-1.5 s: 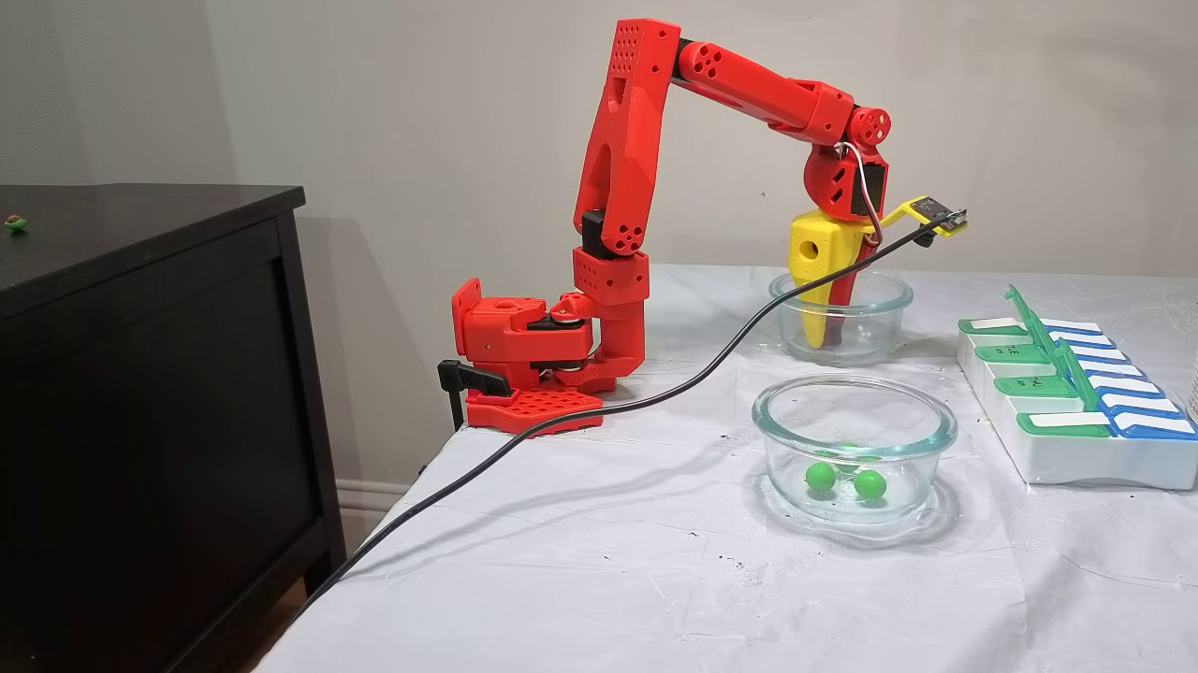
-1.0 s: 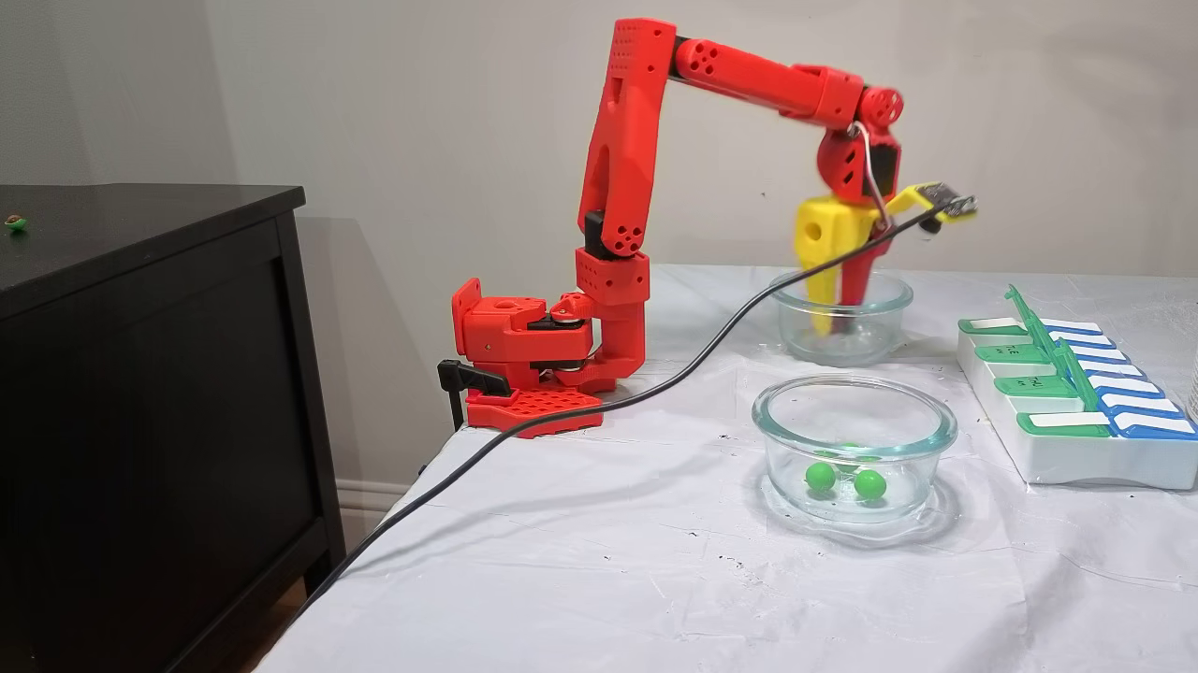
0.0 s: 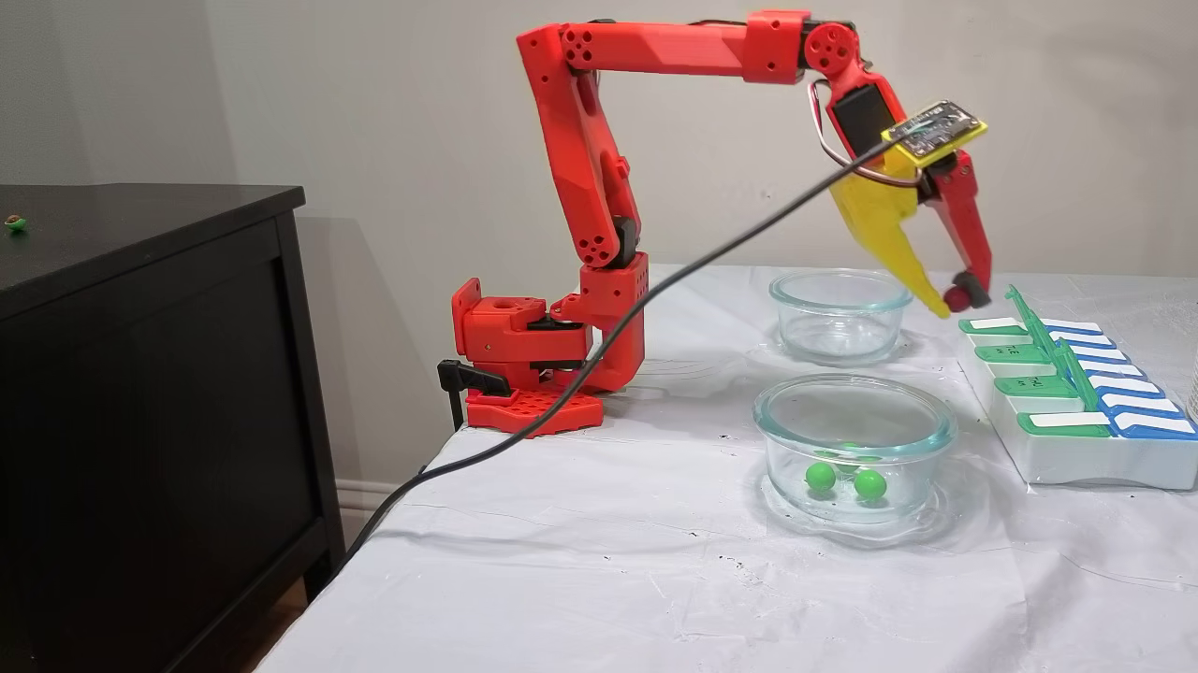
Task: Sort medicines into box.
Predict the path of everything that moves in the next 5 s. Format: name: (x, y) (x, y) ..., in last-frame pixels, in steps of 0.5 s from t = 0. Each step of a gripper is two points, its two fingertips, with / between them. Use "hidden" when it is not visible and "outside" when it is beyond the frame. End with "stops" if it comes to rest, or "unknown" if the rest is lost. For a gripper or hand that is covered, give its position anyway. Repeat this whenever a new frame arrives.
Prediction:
red ball: (956, 297) (980, 322) (1004, 346) (1028, 370) (1043, 376) (1043, 391) hidden hidden hidden hidden hidden
gripper: (947, 316)/(979, 301) (971, 341)/(1003, 325) (995, 366)/(1028, 348) (1018, 391)/(1052, 372) (1033, 396)/(1067, 375) (1030, 400)/(1070, 375) (970, 379)/(999, 363) (930, 348)/(948, 342) (906, 329)/(924, 325) (865, 318)/(884, 314) (834, 372)/(854, 369)

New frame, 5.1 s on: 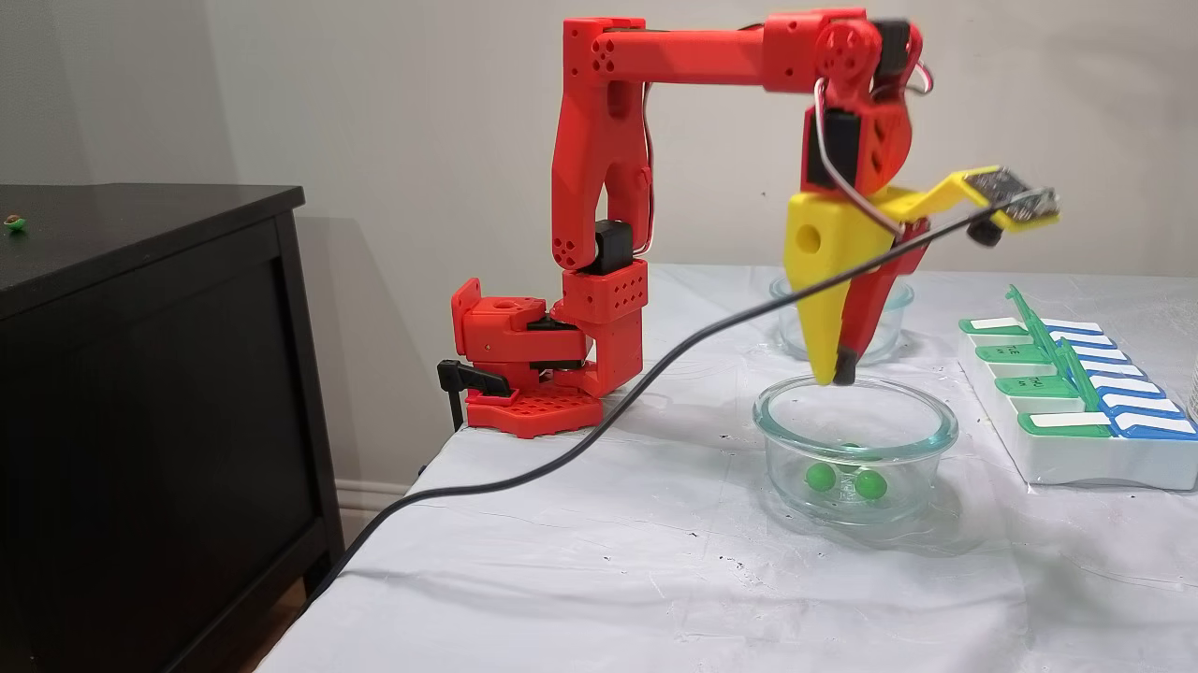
gripper: (824, 385)/(844, 383) (827, 405)/(862, 398) (830, 422)/(876, 411) (829, 432)/(875, 422) (824, 446)/(866, 438) (824, 458)/(864, 449) (823, 467)/(863, 458) (824, 474)/(863, 466) stops

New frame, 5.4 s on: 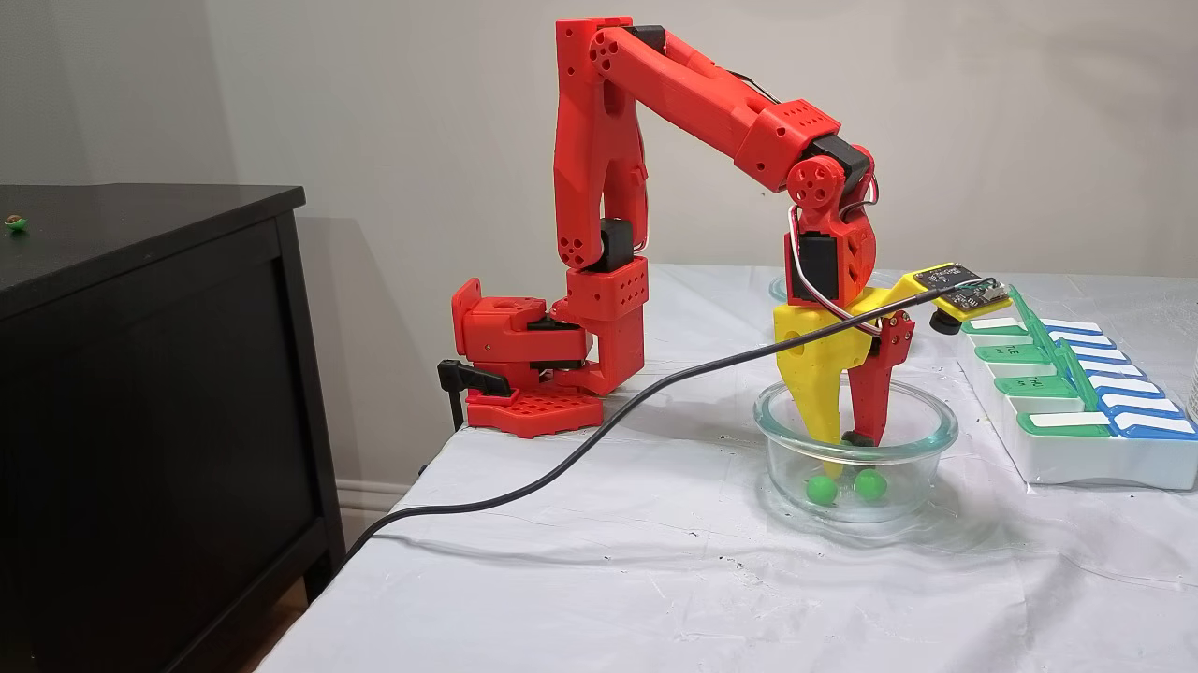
green ball: (846, 456) (853, 420) (860, 385) (888, 355) (921, 326) (955, 297) (971, 300) (986, 303) (998, 288) (984, 284) (979, 285)
gripper: (833, 477)/(857, 466) (839, 441)/(868, 432) (845, 405)/(878, 399) (876, 375)/(907, 366) (913, 347)/(941, 332) (951, 318)/(975, 299) (967, 320)/(991, 302) (983, 322)/(1007, 305) (996, 308)/(1020, 288) (982, 305)/(1006, 286) (977, 305)/(1001, 287)

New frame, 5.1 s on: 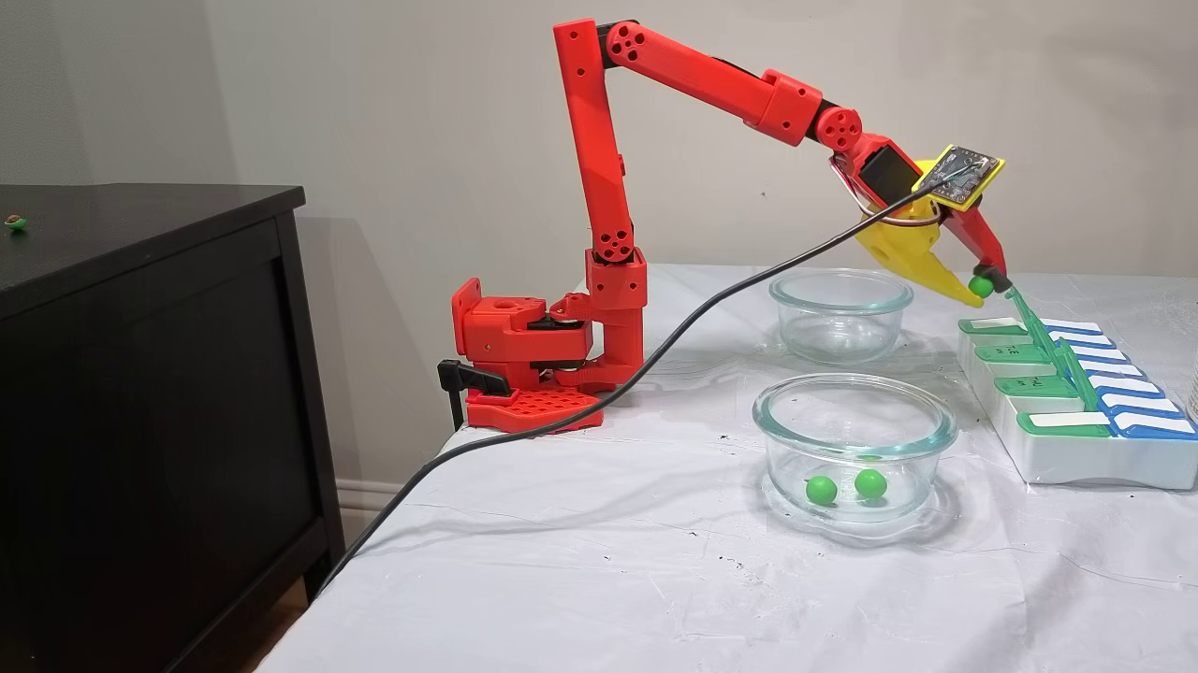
green ball: (981, 286) (956, 297) (964, 316) (971, 326) (978, 322) (981, 320) hidden hidden hidden hidden hidden
gripper: (979, 307)/(1003, 288) (953, 318)/(979, 301) (961, 337)/(986, 319) (969, 346)/(993, 328) (976, 342)/(1001, 323) (980, 340)/(1004, 320) (972, 339)/(1003, 308) (946, 317)/(971, 293) (903, 293)/(918, 285) (870, 311)/(887, 305) (872, 371)/(890, 365)

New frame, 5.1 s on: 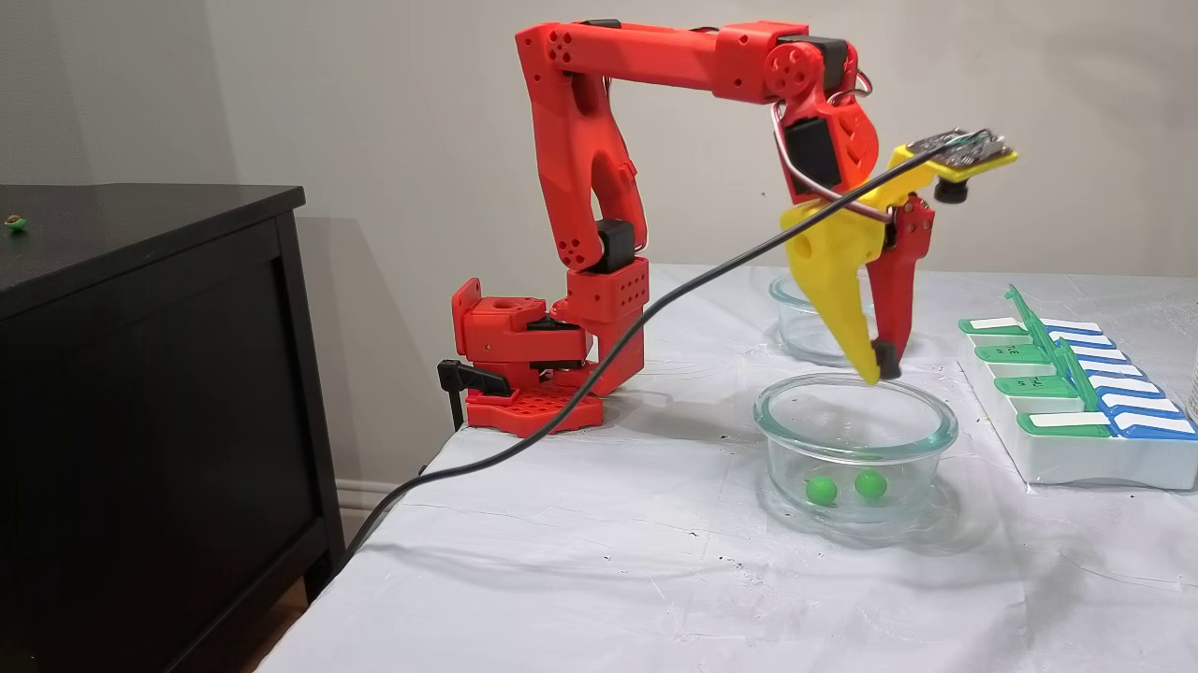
green ball: (870, 484) (870, 484) (870, 484) (870, 484) (870, 484) (870, 484) (866, 485) (861, 492) (857, 436) (953, 273) (981, 293)
green ball: (820, 490) (820, 490) (820, 490) (820, 490) (809, 487) (798, 473) (813, 456) (844, 447) stops
gripper: (872, 383)/(891, 378) (824, 413)/(863, 411) (811, 447)/(882, 447) (824, 473)/(897, 460) (833, 489)/(909, 482) (829, 496)/(898, 490) (838, 500)/(899, 493) (844, 507)/(884, 501) (841, 449)/(878, 445) (943, 292)/(975, 273) (973, 313)/(1003, 294)

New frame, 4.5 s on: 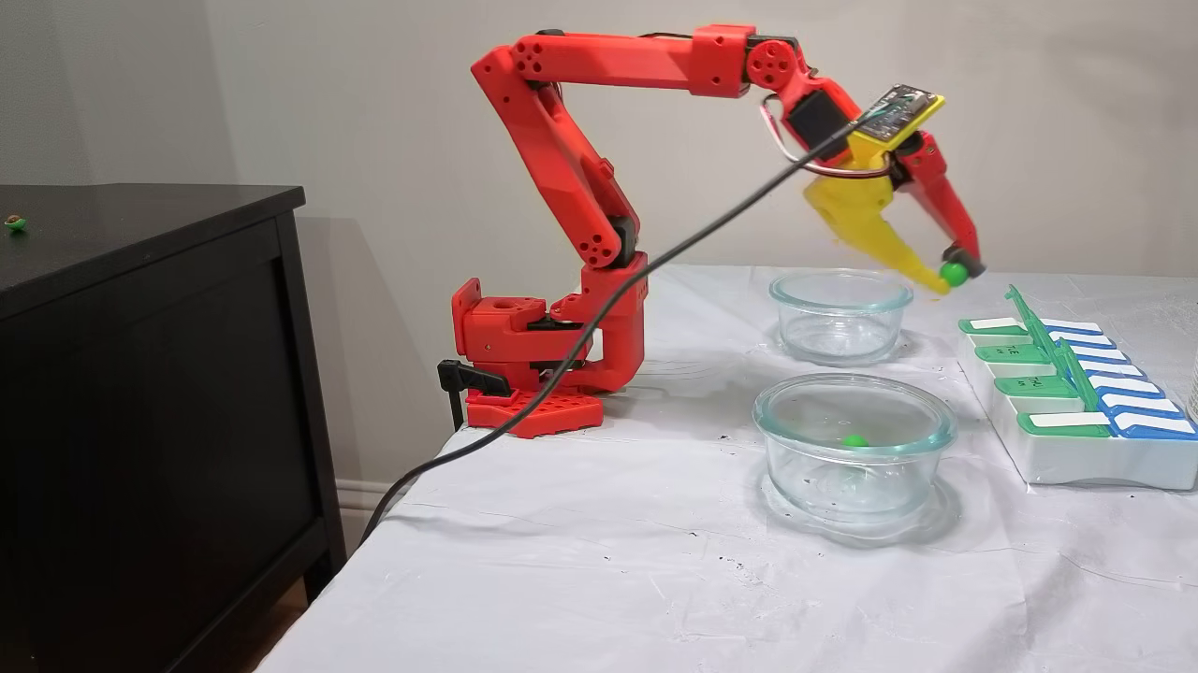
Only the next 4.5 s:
green ball: (953, 273) (981, 293) (1009, 313) (1019, 335) (1018, 348) hidden hidden hidden hidden hidden
gripper: (943, 292)/(975, 273) (973, 313)/(1003, 294) (1003, 334)/(1030, 315) (1012, 353)/(1040, 336) (1000, 362)/(1028, 347) (979, 354)/(1000, 344) (928, 358)/(944, 353) (834, 380)/(849, 381) (814, 414)/(869, 429) (810, 438)/(875, 461)

